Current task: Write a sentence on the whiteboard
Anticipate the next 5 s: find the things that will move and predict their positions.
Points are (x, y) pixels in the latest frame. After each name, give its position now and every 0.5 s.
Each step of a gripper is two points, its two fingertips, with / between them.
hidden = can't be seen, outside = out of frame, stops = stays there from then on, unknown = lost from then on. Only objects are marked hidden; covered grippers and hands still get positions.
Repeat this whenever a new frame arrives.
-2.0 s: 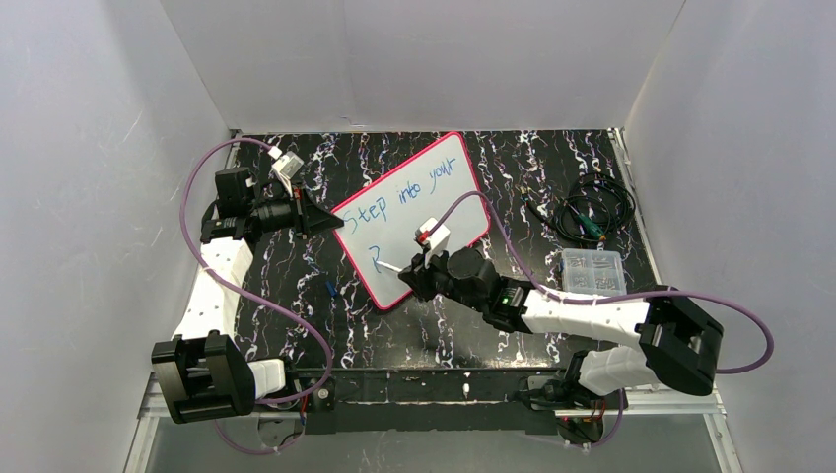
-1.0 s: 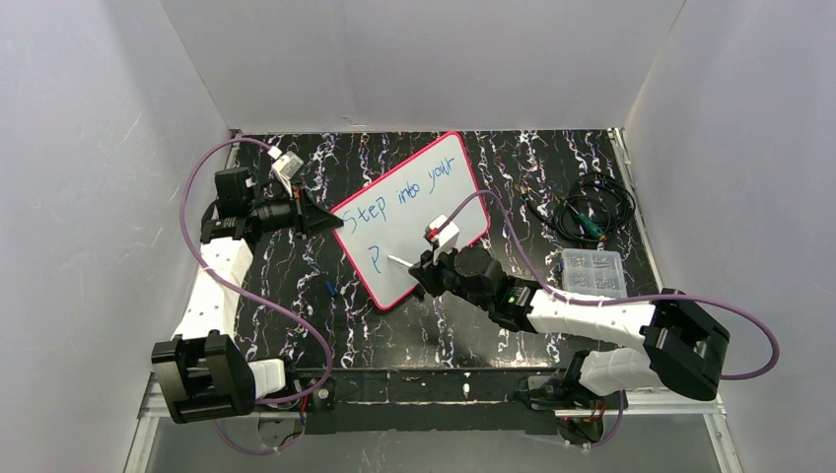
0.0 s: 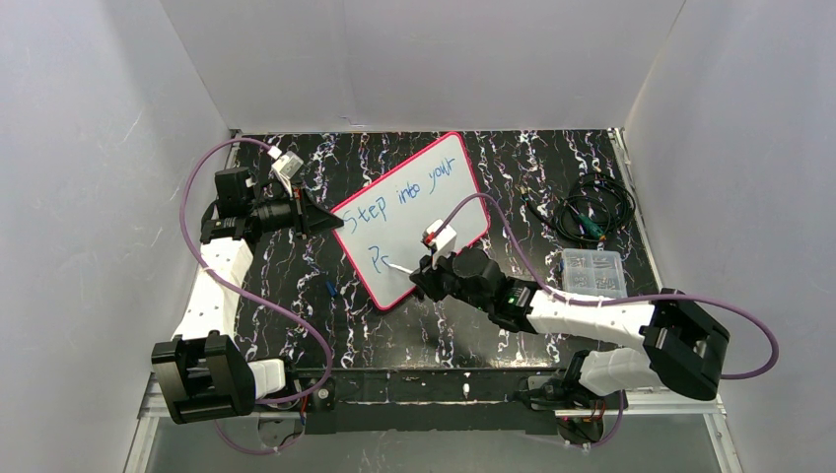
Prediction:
white marker pen: (410, 272) (411, 265) (411, 259) (410, 257) (412, 257) (415, 257) (418, 258) stops
robot's right gripper: (412, 273)/(413, 272) (412, 267)/(413, 266) (412, 261)/(414, 259) (411, 260)/(413, 259) (417, 267)/(419, 266) (414, 257)/(416, 256) (416, 260)/(418, 258) (422, 266)/(424, 265) (418, 256)/(420, 255) stops

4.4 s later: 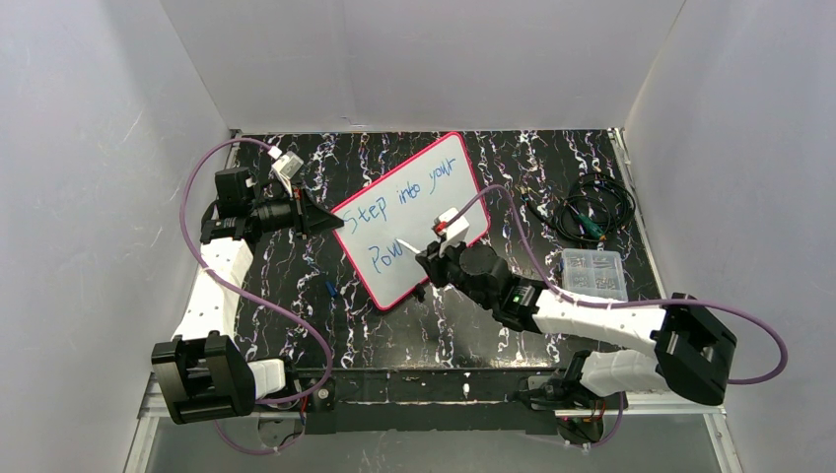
robot's right gripper: (418, 254)/(420, 252) (420, 257)/(422, 256) (423, 258)/(425, 256) (424, 255)/(427, 253) (422, 255)/(424, 254) (421, 259)/(423, 258) (423, 261)/(425, 260) (430, 256)/(432, 255) (425, 251)/(427, 249) (427, 251)/(429, 250) (432, 263)/(434, 261)

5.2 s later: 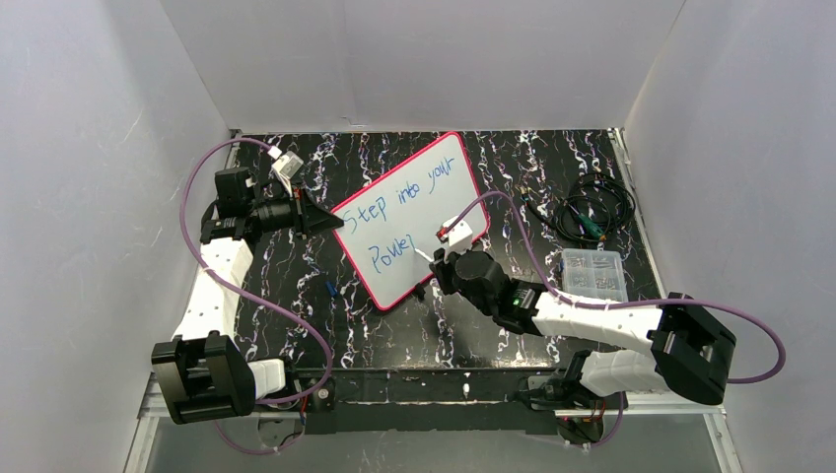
white marker pen: (435, 263) (433, 256) (435, 252) (440, 254) (441, 258) (442, 259) (453, 256) (466, 250) (469, 248) (472, 262) (481, 265)
robot's left gripper: (343, 221)/(344, 221) (343, 221)/(344, 221) (343, 221)/(344, 221) (344, 221)/(344, 221) (344, 221)/(344, 221) (344, 221)/(344, 221) (344, 221)/(345, 222) (341, 226)/(349, 233) (325, 221)/(348, 235) (289, 209)/(325, 219) (281, 274)/(310, 259)
robot's right gripper: (432, 263)/(434, 261) (428, 255)/(430, 254) (431, 253)/(433, 252) (438, 254)/(441, 253) (437, 258)/(439, 257) (437, 258)/(439, 257) (458, 249)/(460, 248) (463, 252)/(465, 250) (467, 249)/(469, 248) (464, 267)/(467, 265) (480, 264)/(483, 262)

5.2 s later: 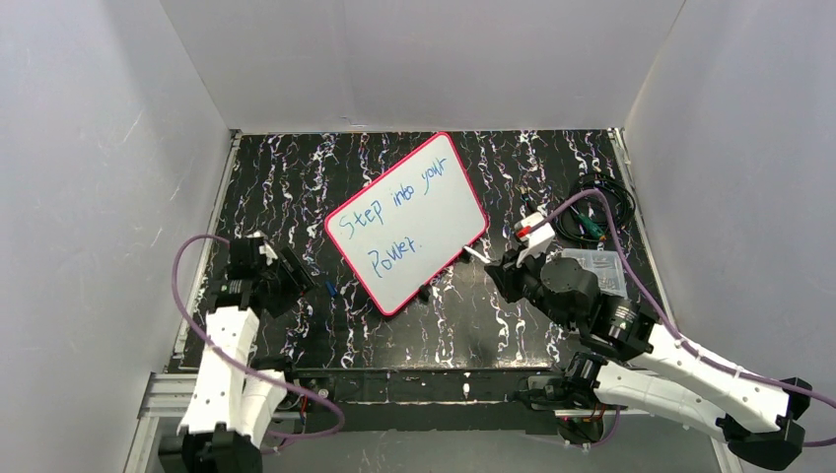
white marker pen: (487, 261) (496, 259) (496, 259) (496, 259) (496, 259) (490, 261) (479, 260) (467, 251) (445, 279) (436, 300) (435, 304)
blue marker cap: (332, 289) hidden hidden hidden hidden hidden hidden (402, 290) (403, 310) (406, 319) (408, 321)
robot's left gripper: (298, 300)/(319, 283) (317, 305)/(335, 292) (323, 293)/(331, 288) (320, 293)/(325, 290) (322, 293)/(325, 292) (286, 257)/(290, 255) (302, 201)/(306, 201) (395, 266)/(397, 269) (400, 320)/(401, 322) (406, 322)/(407, 325) (406, 323)/(407, 326)
robot's right gripper: (487, 264)/(489, 263) (495, 262)/(498, 261) (495, 263)/(497, 262) (495, 263)/(497, 262) (494, 263)/(497, 262) (490, 265)/(493, 264) (477, 261)/(479, 259) (478, 244)/(480, 243) (447, 283)/(448, 282) (443, 301)/(443, 300) (443, 303)/(444, 302)

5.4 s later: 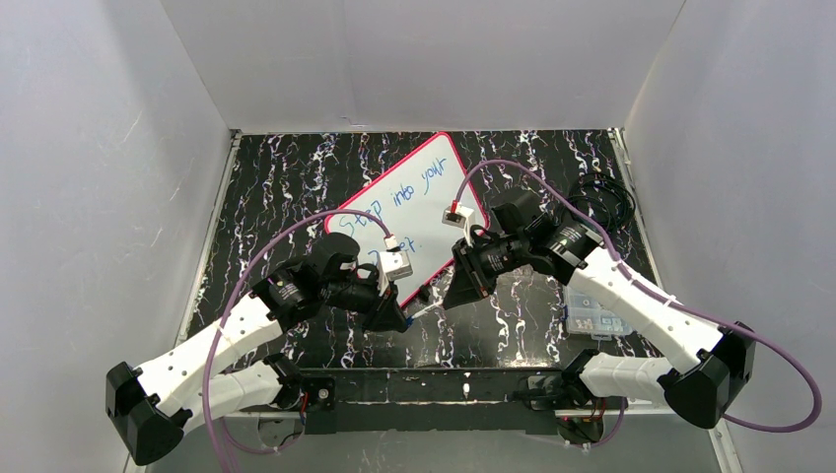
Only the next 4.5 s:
white marker pen: (435, 304) (434, 309) (433, 315) (433, 319) (434, 323) (446, 317) (459, 311) (466, 324) stops
blue marker cap: (408, 321) (409, 325) (410, 331) (411, 334) (411, 337) (426, 328) (442, 319) (445, 330) stops
robot's left gripper: (407, 324)/(408, 327) (409, 325)/(409, 328) (408, 333)/(408, 336) (408, 336)/(409, 339) (409, 337)/(410, 340) (409, 307)/(418, 328) (387, 252)/(415, 277) (313, 193)/(352, 193) (236, 232)/(281, 216) (237, 241)/(282, 228)
robot's right gripper: (443, 304)/(444, 302) (440, 307)/(441, 306) (431, 321)/(432, 320) (431, 325)/(431, 324) (430, 327)/(431, 326) (434, 321)/(435, 320) (457, 312)/(464, 309) (473, 280)/(504, 276) (526, 215)/(566, 216) (548, 208)/(590, 210)

